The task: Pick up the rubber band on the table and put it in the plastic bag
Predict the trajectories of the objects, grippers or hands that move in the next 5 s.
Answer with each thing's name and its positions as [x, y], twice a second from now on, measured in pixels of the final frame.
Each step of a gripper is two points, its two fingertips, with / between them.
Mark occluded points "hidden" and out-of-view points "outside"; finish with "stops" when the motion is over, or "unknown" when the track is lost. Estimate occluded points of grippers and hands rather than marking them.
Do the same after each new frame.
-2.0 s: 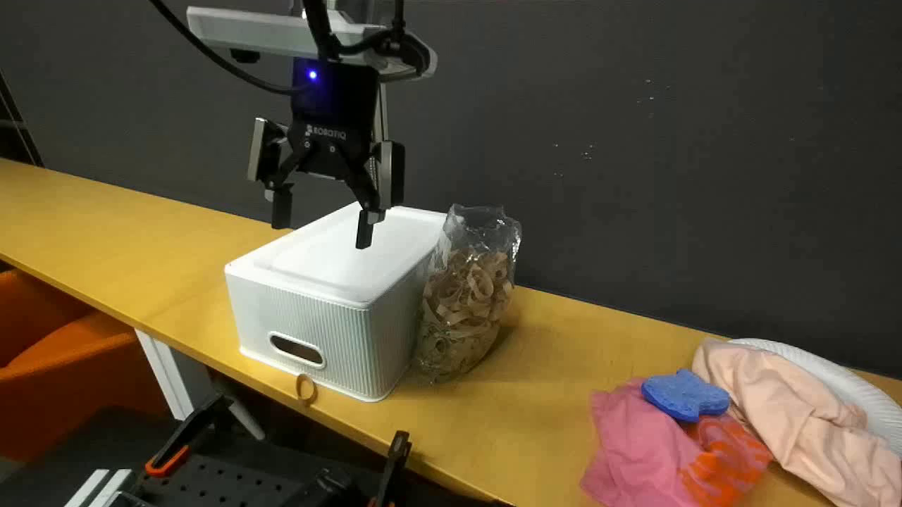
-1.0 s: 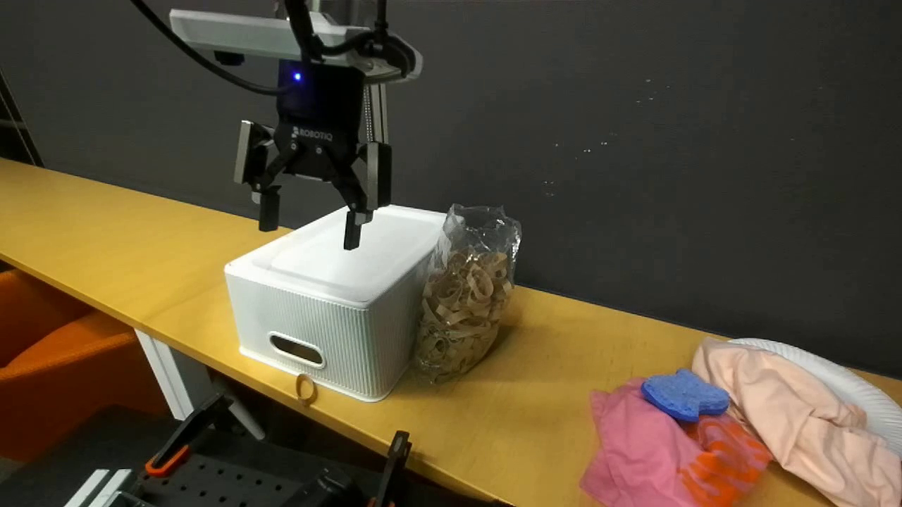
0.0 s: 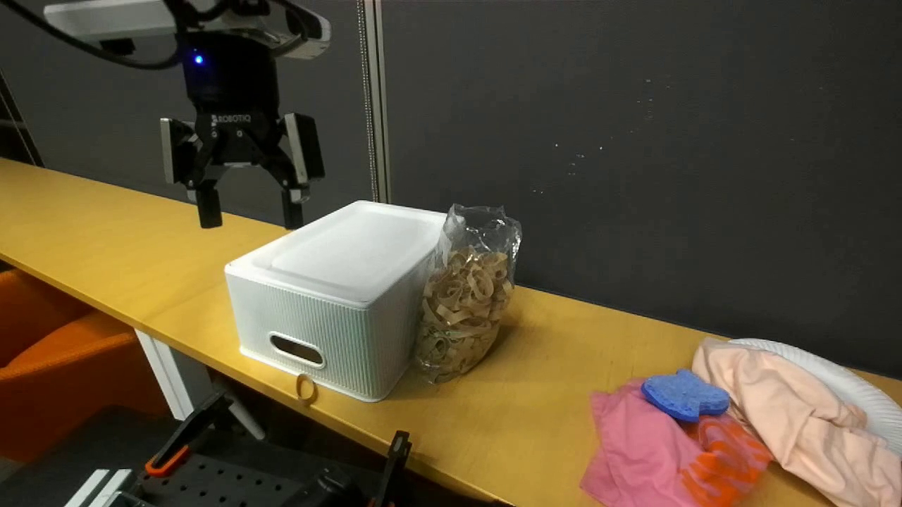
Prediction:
gripper: [295, 228]/[218, 228] [292, 297]/[220, 295] [339, 308]/[276, 305] [304, 340]/[244, 338] [305, 340]/[249, 340] [283, 366]/[229, 367] [302, 376]/[249, 375] [308, 382]/[258, 380] [316, 398]/[267, 394] [325, 390]/[277, 387] [322, 400]/[280, 397]

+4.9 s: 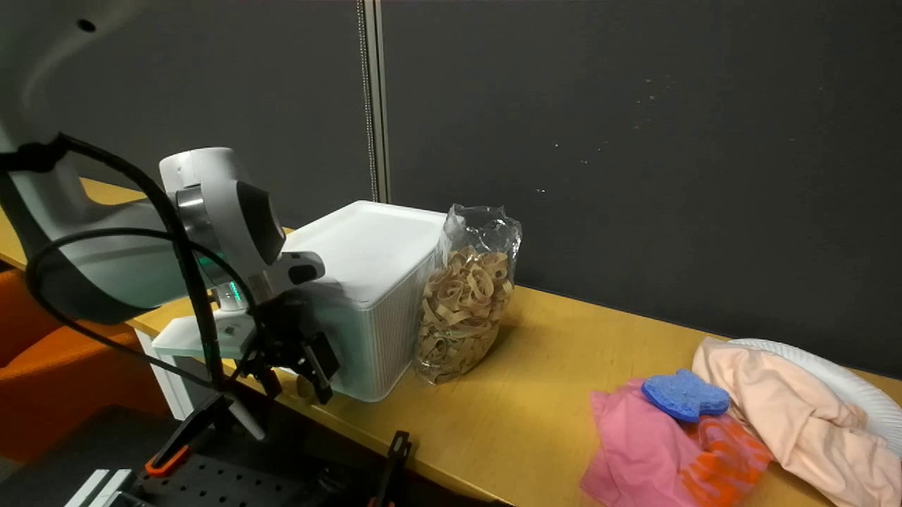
tan rubber band: [306, 389] [309, 389] [307, 389] [254, 378] [277, 306] [355, 221] [415, 214] [472, 213] [490, 222] [474, 226] [472, 250]
gripper: [327, 399]/[279, 395] [308, 402]/[286, 400] [304, 400]/[303, 400] [250, 395]/[249, 395] [267, 324]/[265, 324] [354, 227]/[352, 227] [438, 179]/[436, 179] [501, 199]/[500, 199] [494, 231]/[492, 231] [477, 230]/[474, 230] [490, 216]/[458, 215]

